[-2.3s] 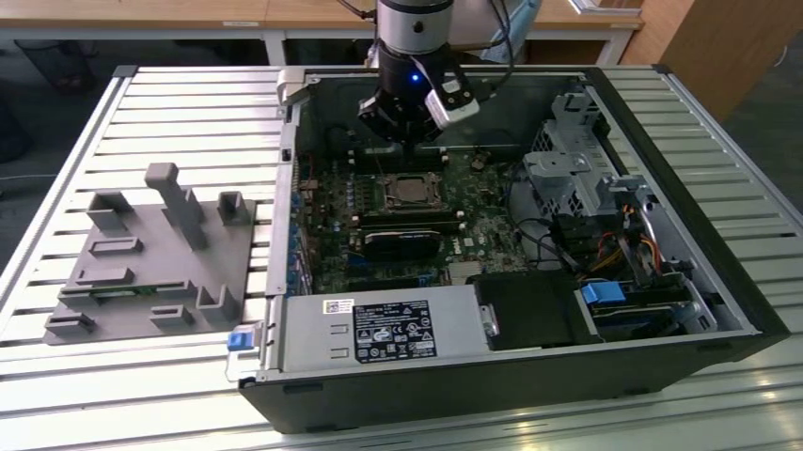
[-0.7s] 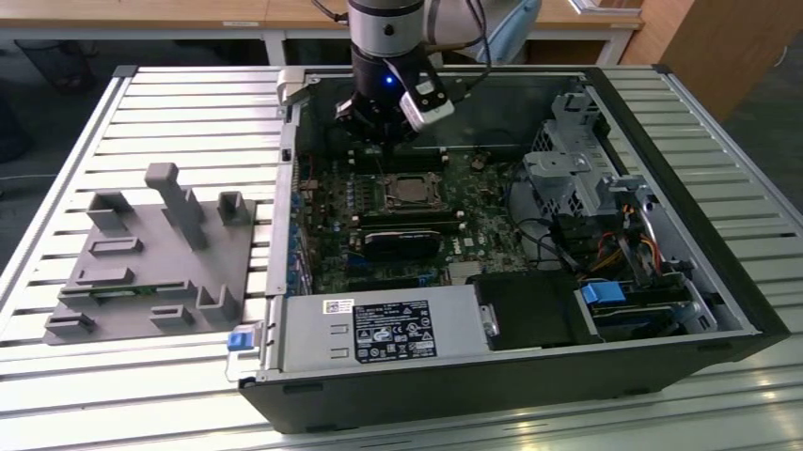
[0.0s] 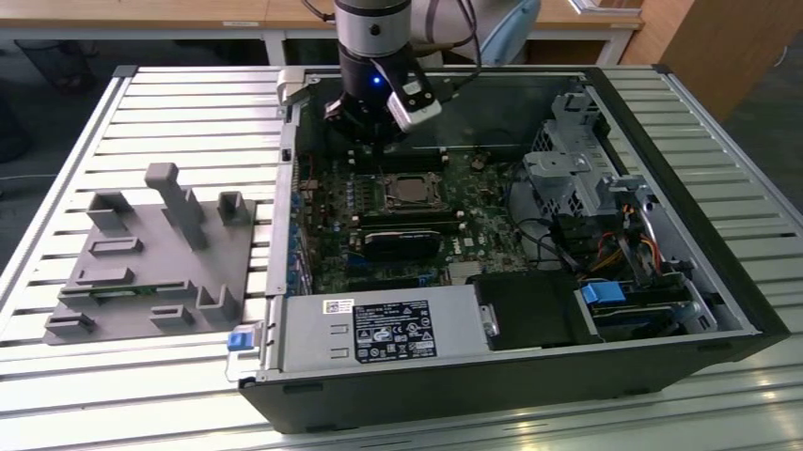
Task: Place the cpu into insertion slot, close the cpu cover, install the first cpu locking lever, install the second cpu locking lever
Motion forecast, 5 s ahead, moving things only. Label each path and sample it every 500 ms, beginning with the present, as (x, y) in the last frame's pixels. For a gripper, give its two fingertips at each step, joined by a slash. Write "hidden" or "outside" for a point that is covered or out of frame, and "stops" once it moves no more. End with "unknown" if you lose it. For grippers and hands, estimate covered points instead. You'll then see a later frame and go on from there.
gripper: (379, 172)/(379, 173) (375, 172)/(374, 172) (372, 170)/(372, 170) (370, 169)/(370, 169) (368, 166)/(368, 166) (365, 164)/(365, 164) (364, 161)/(364, 161) (364, 160)/(364, 160) (368, 160)/(368, 160) (373, 159)/(372, 159) (379, 159)/(379, 159)

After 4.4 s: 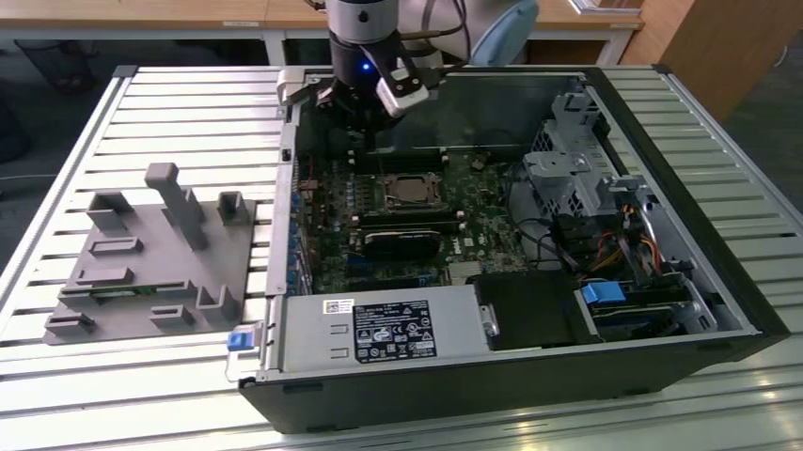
metal cpu locking lever: (381, 163) (386, 163) (391, 163) (396, 163) stops
gripper: (372, 159)/(371, 159) (378, 159)/(377, 159) (385, 159)/(385, 159) (389, 159)/(388, 159) (389, 157)/(388, 157) (390, 159)/(390, 159) (393, 162)/(392, 162) (395, 163)/(394, 163) (398, 164)/(397, 164) stops

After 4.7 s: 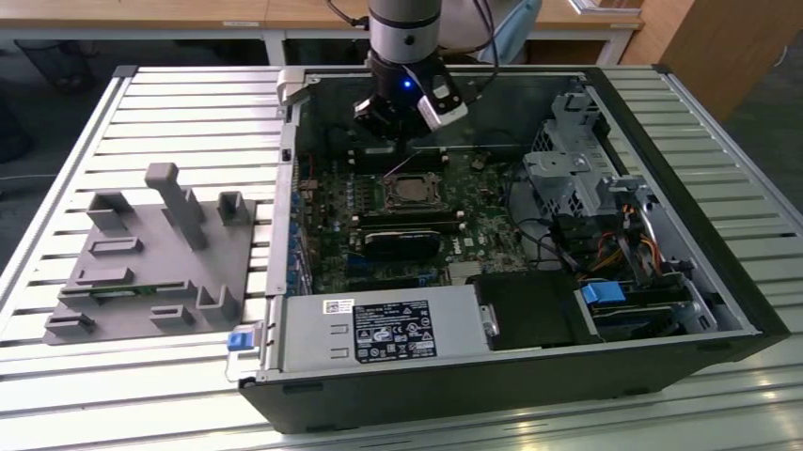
gripper: (401, 164)/(400, 164) (403, 165)/(403, 165) (405, 165)/(404, 165) (407, 166)/(406, 166) (409, 167)/(409, 167) (411, 168)/(411, 168) (413, 169)/(413, 169) (415, 170)/(415, 170) (416, 172)/(416, 172) stops

